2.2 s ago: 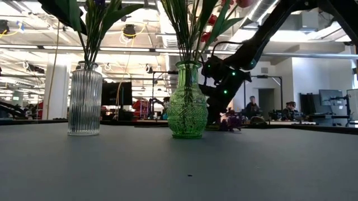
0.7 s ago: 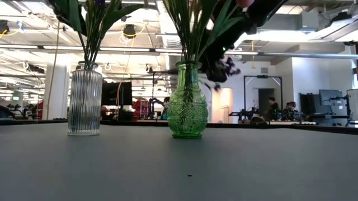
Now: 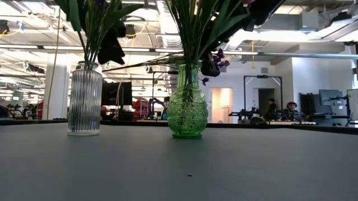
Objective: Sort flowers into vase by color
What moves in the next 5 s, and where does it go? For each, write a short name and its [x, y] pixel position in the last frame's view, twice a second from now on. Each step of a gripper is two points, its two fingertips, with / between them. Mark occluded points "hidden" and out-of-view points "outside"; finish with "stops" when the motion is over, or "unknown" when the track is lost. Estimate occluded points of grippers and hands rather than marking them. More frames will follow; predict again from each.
robot's left gripper: [123, 62]/[123, 56] [136, 67]/[135, 59] [137, 67]/[136, 62] [137, 66]/[137, 65] [138, 66]/[138, 66] [142, 74]/[142, 73] [136, 59]/[136, 59] outside outside outside outside
robot's right gripper: [185, 61]/[185, 60] [185, 62]/[185, 61] [185, 62]/[185, 61] [185, 62]/[185, 60] [185, 62]/[184, 58] [191, 67]/[189, 53] [219, 87]/[217, 75] [236, 106]/[239, 100] [233, 107]/[238, 102] stops

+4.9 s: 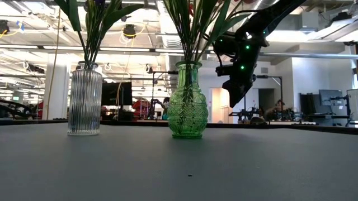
purple flower sprig: hidden hidden hidden hidden [101, 4] [102, 8] [101, 8] [100, 8] [99, 9] [99, 15] [105, 23]
robot's left gripper: outside outside outside outside outside outside outside outside outside [87, 28]/[87, 28] [102, 25]/[102, 25]
robot's right gripper: [232, 107]/[238, 102] [230, 106]/[236, 103] [229, 106]/[235, 103] [229, 106]/[235, 103] [227, 106]/[234, 102] [227, 106]/[233, 103] [225, 105]/[232, 102] [223, 104]/[230, 101] [223, 104]/[229, 102] [221, 104]/[227, 101] [220, 104]/[226, 101]

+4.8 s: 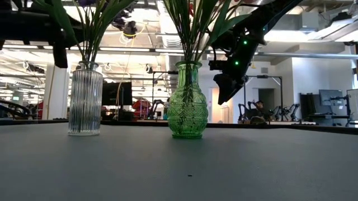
purple flower sprig: [102, 20] [109, 27] [114, 25] [118, 25] [123, 28] [128, 30] [126, 32] [119, 34] [115, 36] [111, 39] [107, 41]
robot's left gripper: [98, 33]/[98, 33] [107, 32]/[107, 32] [109, 35]/[109, 35] [109, 42]/[109, 42] [108, 52]/[108, 52] [106, 62]/[106, 62] [105, 59]/[105, 59] [102, 60]/[100, 56] [101, 61]/[97, 55] [100, 63]/[95, 58] [93, 59]/[89, 54]

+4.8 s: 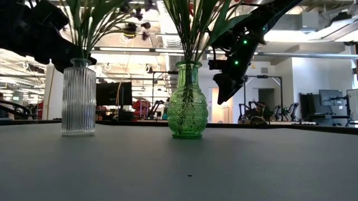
purple flower sprig: [109, 40] [106, 42] [103, 44] stops
robot's left gripper: [96, 61]/[91, 56] [91, 58]/[86, 53] [88, 53]/[82, 47] [74, 65]/[69, 57] [38, 49]/[30, 39] [57, 30]/[53, 23] [59, 17]/[54, 10] [68, 16]/[63, 8] [79, 30]/[75, 21] [83, 53]/[79, 46] [77, 46]/[68, 38]
robot's right gripper: [219, 104]/[226, 101] [219, 103]/[225, 101] [219, 103]/[225, 101] [219, 103]/[225, 101] [221, 104]/[227, 101] [229, 93]/[234, 90] [239, 69]/[243, 73] [250, 61]/[250, 62] [255, 63]/[255, 63] stops

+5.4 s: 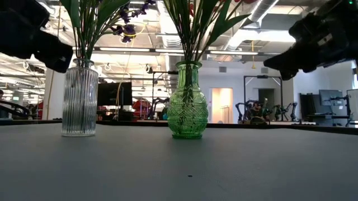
robot's left gripper: [69, 47]/[56, 40] [76, 56]/[67, 50] stops
robot's right gripper: [263, 64]/[263, 65] [269, 74]/[269, 74] [275, 83]/[274, 83] [277, 95]/[276, 96] stops

